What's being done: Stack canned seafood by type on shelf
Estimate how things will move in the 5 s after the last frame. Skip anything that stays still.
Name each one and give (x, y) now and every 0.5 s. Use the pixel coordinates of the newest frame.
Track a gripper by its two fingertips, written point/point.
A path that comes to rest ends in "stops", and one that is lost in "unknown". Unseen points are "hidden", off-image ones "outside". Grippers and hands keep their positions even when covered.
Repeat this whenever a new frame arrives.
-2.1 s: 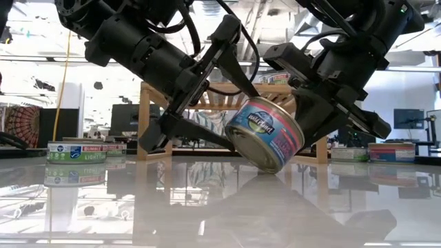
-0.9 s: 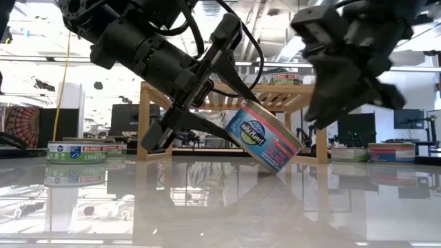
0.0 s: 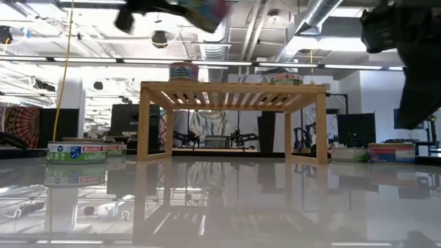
blue and pink Wild Planet can: (203, 8) (146, 39) (154, 53) (170, 62) (173, 70) (173, 70) (174, 71) (172, 71) (172, 72) stops
robot's left gripper: (188, 11)/outside (129, 39)/(139, 24) (146, 61)/(153, 46) (165, 72)/(172, 54) (165, 78)/(173, 60) (164, 80)/(173, 62) (163, 80)/(172, 63) (161, 83)/(171, 66) stops
robot's right gripper: (402, 124)/(405, 128) (356, 123)/(362, 127) (308, 115)/(316, 121) (303, 112)/(312, 118) (303, 111)/(311, 117) (302, 110)/(310, 117) stops

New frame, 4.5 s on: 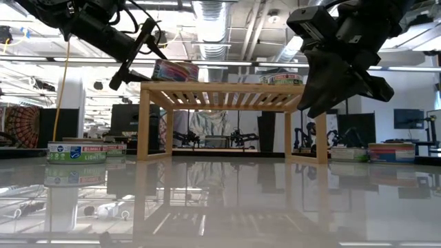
robot's left gripper: (160, 84)/(172, 66) (160, 83)/(172, 66) (156, 76)/(168, 59) (133, 79)/(147, 64) (129, 93)/(145, 82) (140, 100)/(155, 85) (137, 92)/(152, 78) (151, 58)/(165, 40) (161, 63)/(178, 54) (159, 77)/(178, 72) (159, 77)/(178, 72)

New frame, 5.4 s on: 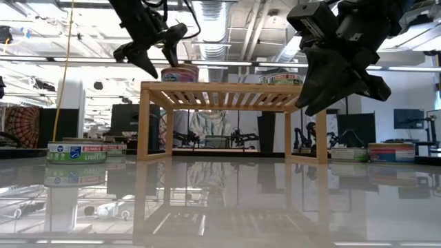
robot's left gripper: (159, 79)/(177, 74) (158, 80)/(176, 76) (160, 78)/(178, 72) (158, 70)/(175, 63) (138, 47)/(153, 34) (116, 58)/(129, 39) (90, 95)/(107, 85) (86, 106)/(102, 105) (76, 111)/(89, 117) (79, 117)/(92, 121) (72, 117)/(85, 120)
robot's right gripper: (301, 108)/(309, 114) (302, 107)/(310, 114) (303, 107)/(310, 114) (302, 107)/(310, 114) (305, 106)/(312, 113) (306, 108)/(314, 115) (306, 108)/(314, 115) (300, 107)/(307, 113) (290, 108)/(298, 114) stops

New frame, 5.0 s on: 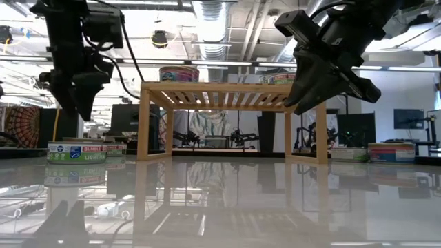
green Bumble Bee tuna can: (76, 153) (77, 153) (123, 155) (141, 156) (220, 159) (220, 159) (220, 159) (220, 159) (218, 159) (212, 159) (218, 159)
robot's left gripper: (72, 117)/(85, 120) (52, 136)/(65, 142) (118, 128)/(138, 109) (89, 147)/(118, 136) (165, 145)/(191, 119) (154, 151)/(182, 125) (132, 160)/(164, 140) (122, 143)/(151, 133) (133, 162)/(161, 154) (141, 167)/(171, 154) (152, 167)/(182, 153)
robot's right gripper: (289, 107)/(297, 113) (289, 107)/(297, 113) (312, 117)/(318, 122) (392, 98)/(395, 103) (401, 91)/(403, 96) (341, 120)/(348, 126) (317, 121)/(333, 130) (320, 111)/(335, 123) (257, 109)/(273, 133) (244, 136)/(254, 147) (248, 140)/(257, 149)

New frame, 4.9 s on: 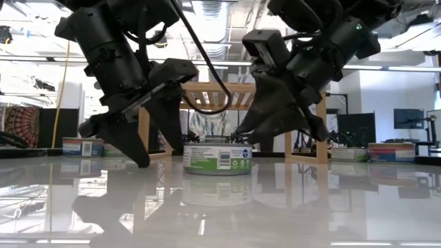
green Bumble Bee tuna can: (217, 159) (220, 158) (223, 150) (233, 141) (235, 138) (232, 139) (199, 149) (181, 157) (187, 157) (262, 160) (221, 162)
robot's left gripper: (151, 168)/(180, 153) (164, 161)/(193, 146) (165, 161)/(194, 146) (146, 161)/(176, 149) (152, 123)/(183, 98) (137, 139)/(170, 119) (133, 140)/(165, 122) (123, 143)/(155, 129) (117, 159)/(148, 154) (200, 141)/(223, 124) (176, 158)/(204, 142)
robot's right gripper: (242, 134)/(251, 144) (246, 139)/(255, 149) (247, 155)/(252, 160) (251, 158)/(251, 159) (251, 154)/(252, 155) (261, 127)/(262, 128) (198, 57)/(198, 58) (237, 123)/(241, 127) (233, 119)/(241, 127) (322, 159)/(329, 160) (329, 153)/(333, 158)

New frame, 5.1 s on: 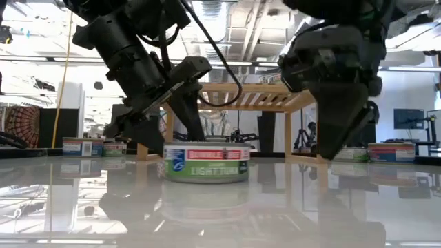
green Bumble Bee tuna can: (206, 163) (205, 163) (205, 163) (205, 163) (204, 163) (202, 163) (202, 163) (204, 163) (206, 163) (213, 163) (219, 157)
robot's left gripper: (172, 161)/(200, 145) (120, 149)/(152, 132) (114, 147)/(147, 130) (117, 146)/(149, 129) (118, 146)/(150, 128) (118, 146)/(150, 128) (119, 146)/(151, 127) (113, 146)/(152, 120) (143, 167)/(184, 132) (160, 159)/(200, 119) (177, 171)/(218, 124)
robot's right gripper: (331, 155)/(335, 158) (294, 140)/(300, 145) (254, 109)/(267, 122) (240, 135)/(260, 154) (242, 151)/(252, 160) (241, 136)/(251, 145) (236, 145)/(245, 154) (239, 148)/(244, 153) (240, 148)/(244, 152) (245, 150)/(247, 152) (251, 155)/(252, 157)

